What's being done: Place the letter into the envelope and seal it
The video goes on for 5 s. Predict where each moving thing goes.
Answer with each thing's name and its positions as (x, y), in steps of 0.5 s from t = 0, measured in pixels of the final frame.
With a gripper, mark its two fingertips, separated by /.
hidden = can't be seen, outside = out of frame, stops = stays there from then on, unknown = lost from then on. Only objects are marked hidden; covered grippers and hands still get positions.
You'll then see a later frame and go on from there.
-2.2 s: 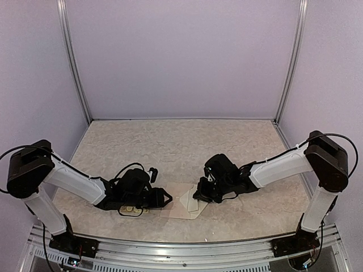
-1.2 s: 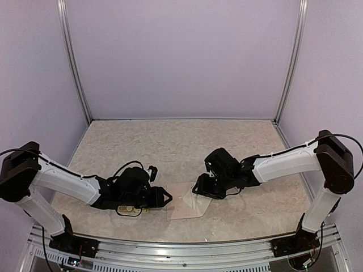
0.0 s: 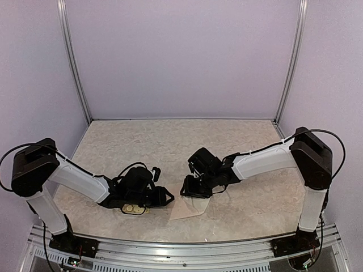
robot's left gripper: (166, 199)/(173, 198) (165, 198)/(172, 197) (166, 194)/(174, 193) (170, 201)/(176, 201) (172, 201)/(177, 200) (172, 201)/(177, 201) (172, 201)/(178, 201) (174, 202)/(179, 202) (178, 203)/(184, 202) (144, 175)/(155, 171) (120, 189)/(129, 185)
robot's right gripper: (181, 194)/(190, 195) (182, 190)/(194, 191) (208, 192)/(220, 195) (203, 194)/(212, 197) (187, 189)/(196, 191) (180, 190)/(190, 191) (205, 188)/(208, 189) (190, 198)/(191, 198) (189, 201)/(190, 201) (177, 191)/(185, 192) (161, 193)/(170, 195)

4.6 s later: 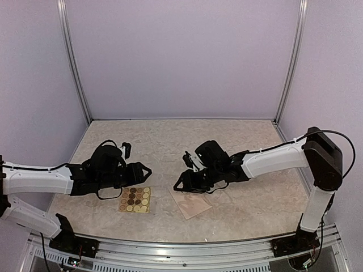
sheet of round stickers: (135, 200) (137, 200) (140, 200) (144, 191) (150, 172) (157, 154) (159, 159) (158, 160) (160, 164) (158, 164) (157, 164)
round brown seal sticker: (138, 202) (140, 202) (142, 202) (147, 194) (155, 177) (162, 160) (164, 165) (164, 165) (165, 168) stops
robot's left gripper: (140, 175)/(151, 172) (121, 189)/(130, 185) (125, 194)/(131, 191) (130, 195)/(136, 193) (127, 162)/(137, 157) (143, 154)/(149, 154) (155, 158)/(157, 158) (156, 156)/(157, 156) (157, 159)/(158, 159) (160, 162)/(160, 162) (160, 162)/(160, 162)
robot's right gripper: (175, 189)/(183, 190) (161, 194)/(170, 195) (153, 192)/(161, 194) (151, 192)/(152, 193) (155, 152)/(155, 152) (171, 136)/(171, 136) (173, 144)/(173, 144) (187, 140)/(193, 140) (177, 156)/(181, 152) (167, 166)/(171, 161) (166, 168)/(168, 165)

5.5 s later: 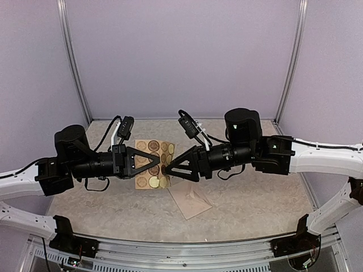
sheet of round stickers: (155, 164) (156, 159) (156, 157) (157, 157) (158, 158) (166, 156) (166, 157) (165, 155) (168, 154) (168, 155) (163, 156)
round brown seal sticker: (164, 169) (163, 163) (163, 162) (162, 163) (164, 164) (170, 160) (169, 161) (167, 160) (166, 160) (165, 161) (163, 163)
robot's left gripper: (159, 160)/(159, 160) (154, 152)/(154, 152) (154, 152)/(154, 152) (154, 153)/(154, 153) (148, 153)/(150, 151) (135, 141)/(139, 139) (161, 156)/(166, 157) (165, 161)/(170, 162) (165, 162)/(170, 163) (164, 163)/(167, 163) (163, 163)/(164, 163)
robot's right gripper: (166, 170)/(172, 164) (173, 167)/(175, 162) (168, 165)/(168, 164) (168, 164)/(168, 164) (169, 164)/(169, 164) (175, 159)/(175, 159) (173, 163)/(173, 163) (168, 160)/(168, 160) (167, 160)/(167, 160) stops

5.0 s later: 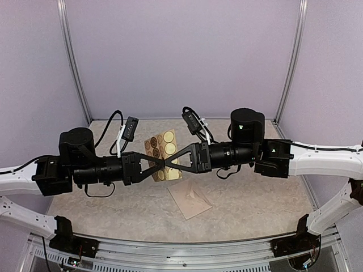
sheet of round stickers: (163, 156) (163, 158) (163, 161) (160, 158) (158, 157) (157, 158) (159, 159) (169, 153) (173, 158) (177, 162) (178, 161)
round brown seal sticker: (163, 163) (163, 164) (162, 166) (163, 163) (163, 163) (162, 164) (165, 164) (172, 157) (175, 157) stops
robot's left gripper: (163, 163)/(164, 163) (161, 162)/(161, 162) (149, 157)/(157, 158) (142, 158)/(152, 155) (151, 160)/(151, 160) (150, 160)/(150, 160) (151, 162)/(152, 161) (135, 135)/(142, 132) (170, 155)/(176, 156) (174, 155)/(177, 157) (177, 159)/(180, 160)
robot's right gripper: (166, 163)/(166, 163) (166, 163)/(166, 163) (167, 165)/(167, 165) (169, 162)/(169, 162) (171, 163)/(171, 163) (173, 162)/(173, 162) (171, 164)/(171, 164) (180, 156)/(180, 156) (181, 156)/(181, 156) stops

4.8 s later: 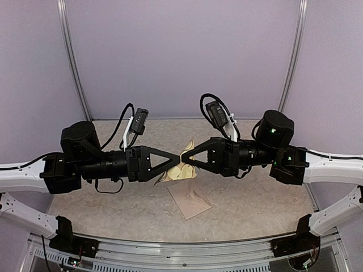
sheet of round stickers: (178, 162) (179, 160) (176, 162) (177, 162) (191, 156) (214, 165) (230, 183) stops
round brown seal sticker: (178, 158) (175, 158) (173, 159) (173, 160) (164, 152) (164, 154) (175, 170) (177, 174) (182, 179) (184, 181) (190, 181)
robot's left gripper: (176, 158)/(179, 159) (172, 158)/(175, 159) (169, 157)/(171, 158) (171, 159)/(171, 159) (160, 148)/(160, 148) (164, 152)/(164, 152) (175, 170)/(175, 170) (177, 173)/(177, 173) (181, 178)/(181, 178) stops
robot's right gripper: (183, 156)/(183, 156) (183, 157)/(183, 157) (183, 159)/(183, 159) (183, 159)/(183, 159) (196, 156)/(196, 156) (231, 158)/(233, 158) (240, 160)/(250, 163) (218, 168)/(221, 168) (197, 174)/(194, 169) (188, 180)/(186, 178) (186, 179)/(186, 179)

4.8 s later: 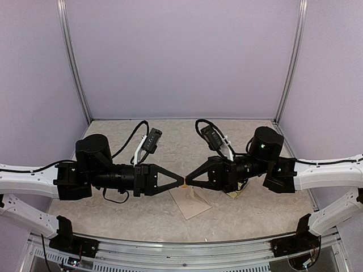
pink envelope: (190, 198) (190, 198) (190, 199) (190, 199) (179, 203) stops
round brown seal sticker: (184, 182) (201, 178) (211, 177) (212, 178) (213, 181) (210, 185) (204, 188) (193, 190) (183, 194) (179, 197) (177, 201)
robot's left gripper: (183, 181)/(183, 181) (172, 166)/(179, 165) (173, 186)/(187, 186) (175, 190)/(189, 191) (165, 216)/(182, 219) (156, 185)/(165, 184) (163, 190)/(169, 190) (165, 194)/(168, 194) (165, 197)/(169, 197) stops
robot's right gripper: (186, 181)/(186, 181) (198, 167)/(198, 167) (213, 175)/(213, 175) (213, 177)/(213, 177) (213, 179)/(213, 179) (211, 183)/(211, 183) (202, 188)/(202, 188) (193, 189)/(193, 189) (183, 193)/(183, 193) (179, 197)/(179, 197) (177, 201)/(177, 201)

